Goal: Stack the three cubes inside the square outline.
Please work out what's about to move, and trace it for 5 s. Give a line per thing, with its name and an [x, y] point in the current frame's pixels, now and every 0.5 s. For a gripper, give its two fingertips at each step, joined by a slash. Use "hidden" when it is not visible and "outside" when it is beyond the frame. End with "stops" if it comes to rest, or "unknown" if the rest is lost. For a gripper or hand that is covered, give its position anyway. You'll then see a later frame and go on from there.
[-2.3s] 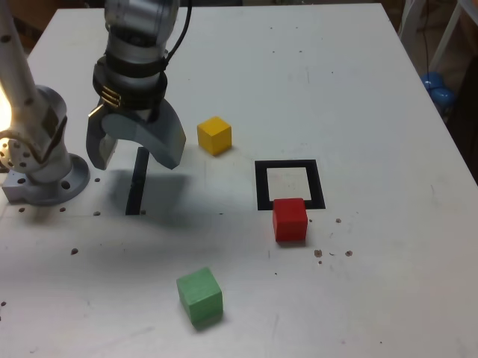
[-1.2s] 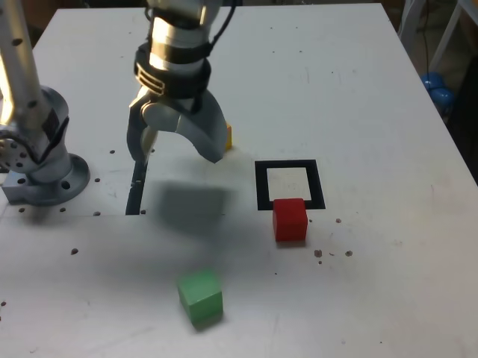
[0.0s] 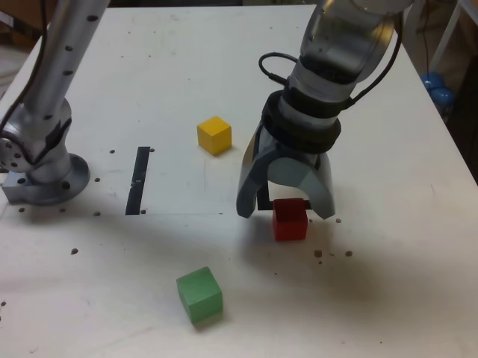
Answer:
red cube: [290, 219] [290, 219] [288, 206] [284, 185] [280, 163] [288, 164] [289, 172] [291, 176] stops
gripper: [311, 226]/[251, 206] [292, 237]/[263, 227] [289, 235]/[267, 227] [281, 211]/[259, 204] [285, 178]/[264, 173] [294, 179]/[272, 174] [329, 196]/[268, 181] [294, 150]/[231, 140] [235, 124]/[179, 123] [233, 136]/[183, 134] [212, 147]/[189, 146]

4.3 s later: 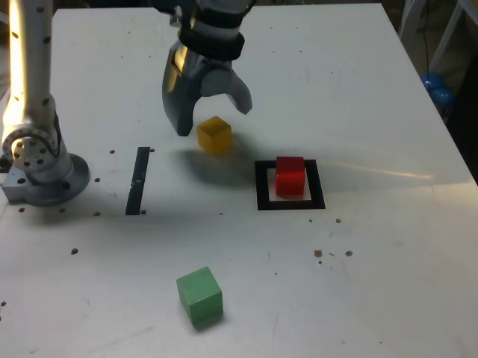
yellow cube: [214, 136] [213, 136] [213, 136] [224, 132] [255, 121] [276, 137] [287, 148] [294, 154] stops
gripper: [232, 126]/[180, 126] [225, 146]/[186, 143] [212, 145]/[195, 145] [225, 143]/[207, 141] [262, 132]/[241, 129] [294, 154]/[272, 149] [322, 164]/[276, 153] [336, 168]/[271, 153] [315, 169]/[244, 147] [278, 262]/[216, 210] [234, 301]/[181, 246]

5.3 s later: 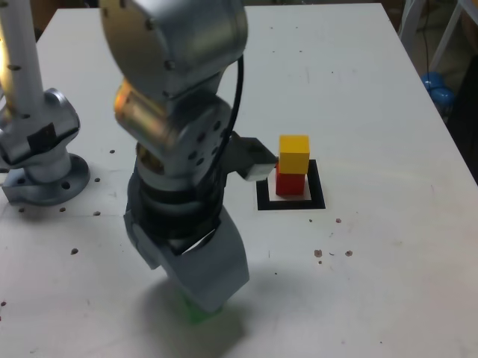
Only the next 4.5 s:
green cube: [200, 295] hidden hidden [218, 207] [239, 164] [274, 127] [293, 125] [301, 132] [305, 135] [305, 135]
gripper: [225, 312]/[175, 256] [213, 318]/[180, 282] [199, 306]/[180, 285] [208, 268]/[187, 249] [261, 163]/[236, 152] [293, 136]/[267, 129] [304, 136]/[279, 129] [348, 144]/[278, 124] [341, 135]/[271, 116] [253, 112]/[183, 93]

